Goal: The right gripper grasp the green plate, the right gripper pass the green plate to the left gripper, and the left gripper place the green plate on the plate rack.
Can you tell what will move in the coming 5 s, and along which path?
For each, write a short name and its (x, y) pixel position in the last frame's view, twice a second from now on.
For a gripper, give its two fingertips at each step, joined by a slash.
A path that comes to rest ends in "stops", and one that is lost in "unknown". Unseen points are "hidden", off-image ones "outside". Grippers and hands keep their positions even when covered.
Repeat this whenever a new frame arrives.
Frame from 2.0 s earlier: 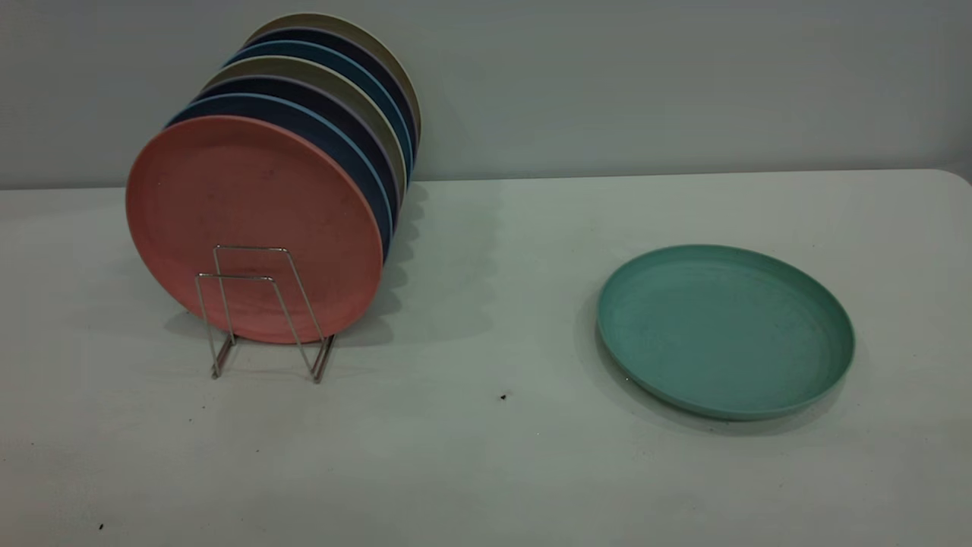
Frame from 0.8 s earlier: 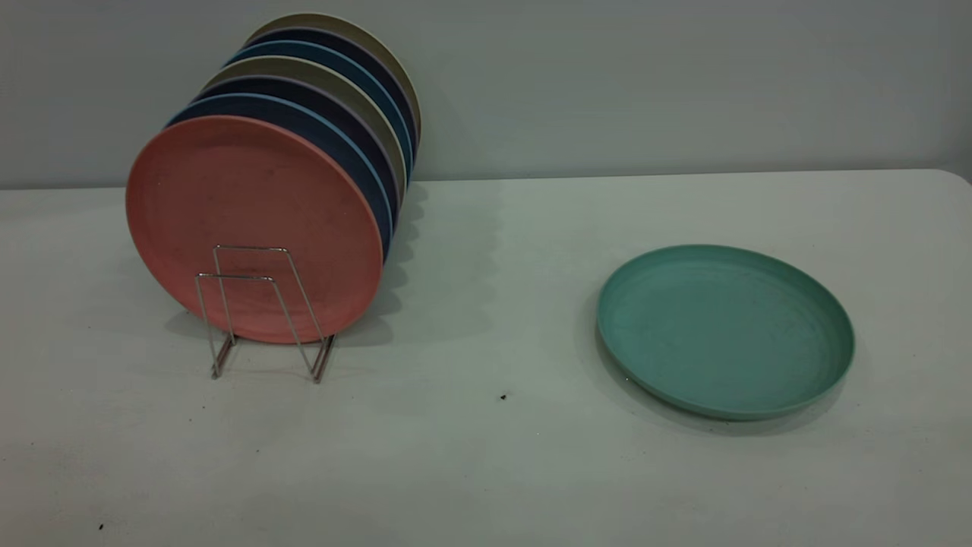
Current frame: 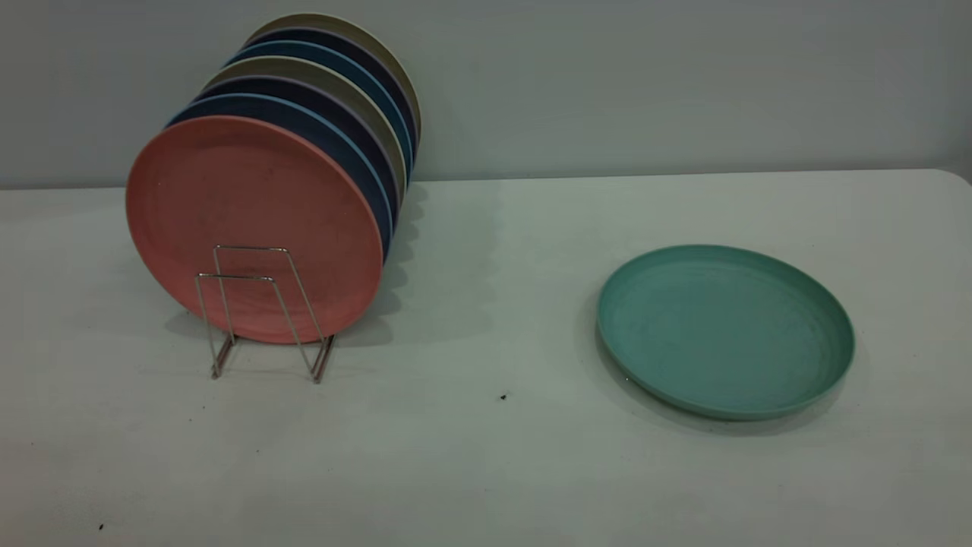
green plate: (724, 331) (724, 331) (724, 331) (724, 331) (723, 331) (722, 331) (710, 320) (674, 287) (654, 285) (635, 287) (616, 290)
robot's left gripper: outside outside outside (200, 211)/(253, 207) (362, 260)/(414, 259) (368, 270)/(421, 268) (369, 269)/(422, 267) (403, 289)/(457, 273) (472, 263)/(523, 245) (483, 271)/(534, 250) (458, 263)/(508, 242)
robot's right gripper: outside outside (931, 192)/outside (823, 235)/(879, 249) (856, 293)/(905, 318) (825, 331)/(867, 357) (800, 338)/(814, 348) (767, 300)/(768, 301) (697, 316)/(698, 317) (704, 312)/(705, 313) (711, 303)/(712, 304)

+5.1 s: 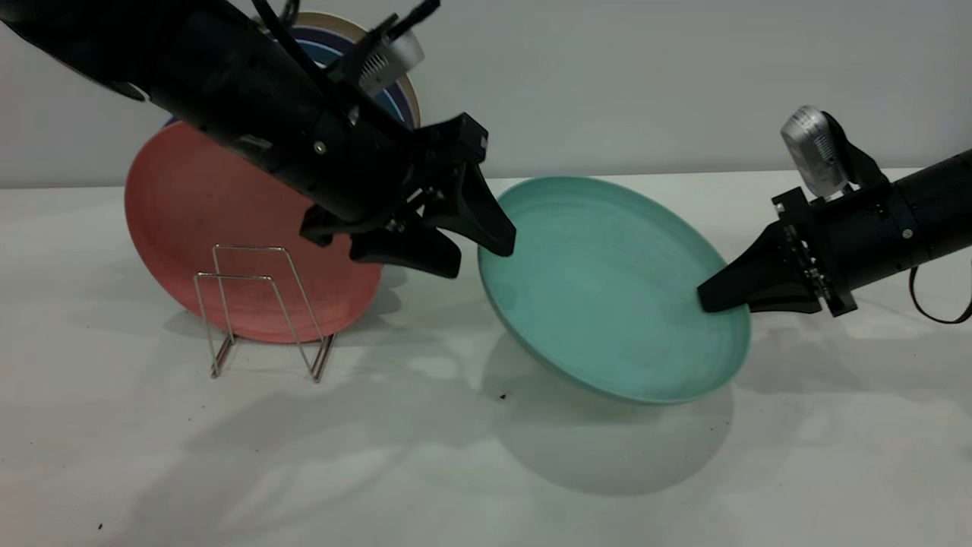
green plate: (614, 290) (578, 298) (541, 271) (400, 210) (187, 139) (169, 139) (187, 152) (204, 175) (217, 221) (232, 247) (237, 257)
robot's left gripper: (460, 266)/(510, 245) (486, 306)/(514, 294) (481, 284)/(491, 280) (292, 156)/(301, 155) (85, 44)/(88, 54) (120, 19)/(117, 34) (160, 51)/(159, 65) (174, 92)/(173, 105) (190, 141)/(188, 152) (191, 135)/(189, 163) (190, 131)/(189, 169)
robot's right gripper: (706, 301)/(706, 302) (669, 305)/(669, 306) (665, 251)/(676, 271) (772, 5)/(792, 46) outside outside outside outside outside stops

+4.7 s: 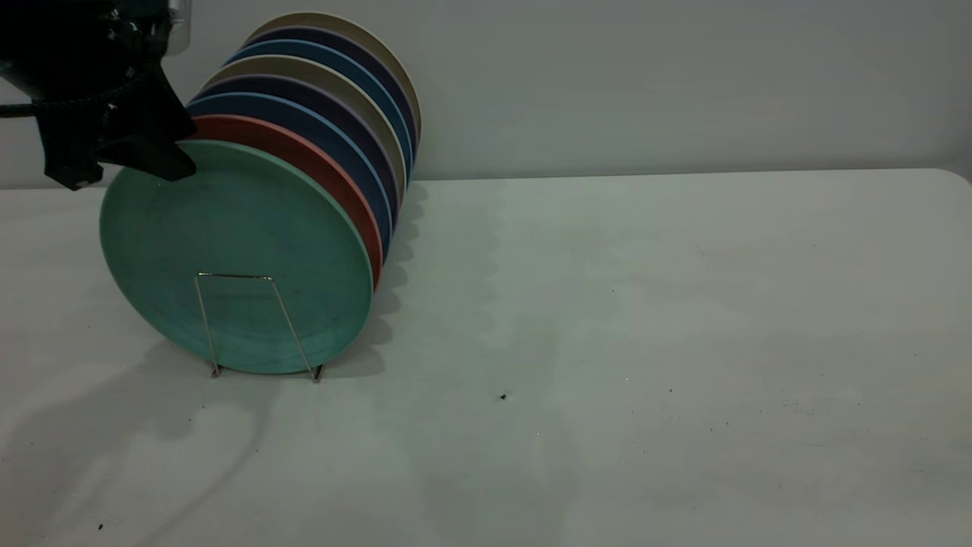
robot's left gripper: (192, 130)/(189, 167) (186, 121)/(185, 158) (171, 82)/(172, 124) outside outside outside outside outside outside outside outside

